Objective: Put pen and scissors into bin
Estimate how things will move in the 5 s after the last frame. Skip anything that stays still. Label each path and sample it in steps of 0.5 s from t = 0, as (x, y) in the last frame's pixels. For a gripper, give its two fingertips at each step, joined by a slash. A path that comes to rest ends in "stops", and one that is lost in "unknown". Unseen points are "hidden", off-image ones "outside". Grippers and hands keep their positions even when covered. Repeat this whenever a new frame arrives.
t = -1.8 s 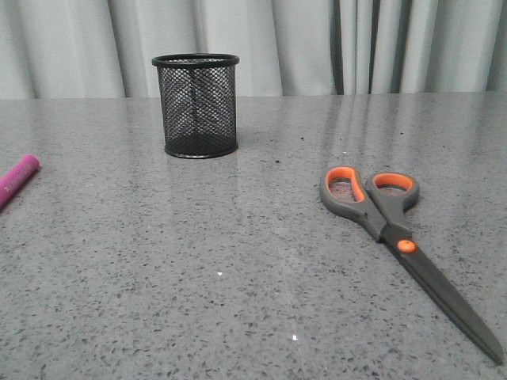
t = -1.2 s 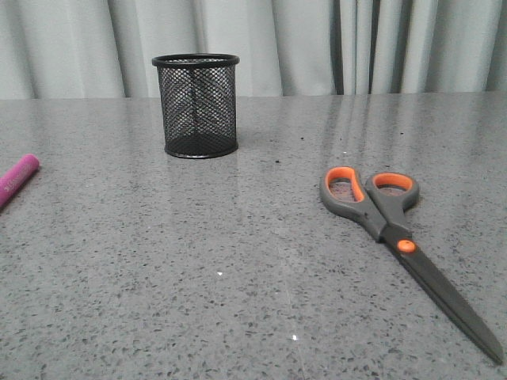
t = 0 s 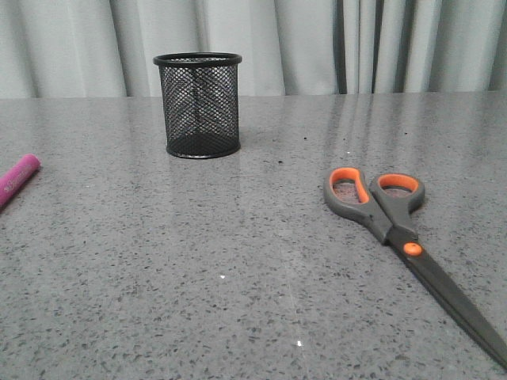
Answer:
pink pen: (14, 180) (14, 180) (14, 180) (14, 180) (88, 86) (161, 20) (190, 40) (190, 75) (198, 90) (204, 91) (204, 91)
robot's left gripper: outside (23, 124)/(50, 113) (81, 193)/(106, 191) (69, 207)/(82, 208) (169, 0)/outside outside (240, 41)/(247, 39) (234, 32)/(266, 19) outside stops
robot's right gripper: outside outside outside outside outside outside outside outside outside (365, 133)/(425, 134) (362, 246)/(425, 242)

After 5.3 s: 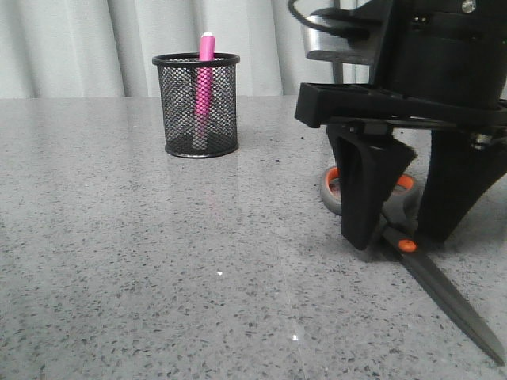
grey and orange scissors: (399, 237) (378, 222) hidden (195, 28) (197, 49) (181, 60) stops
robot's right gripper: (350, 249)/(412, 246) (343, 216)/(366, 215) outside outside/(213, 1) (189, 16)/(217, 22) outside outside outside stops

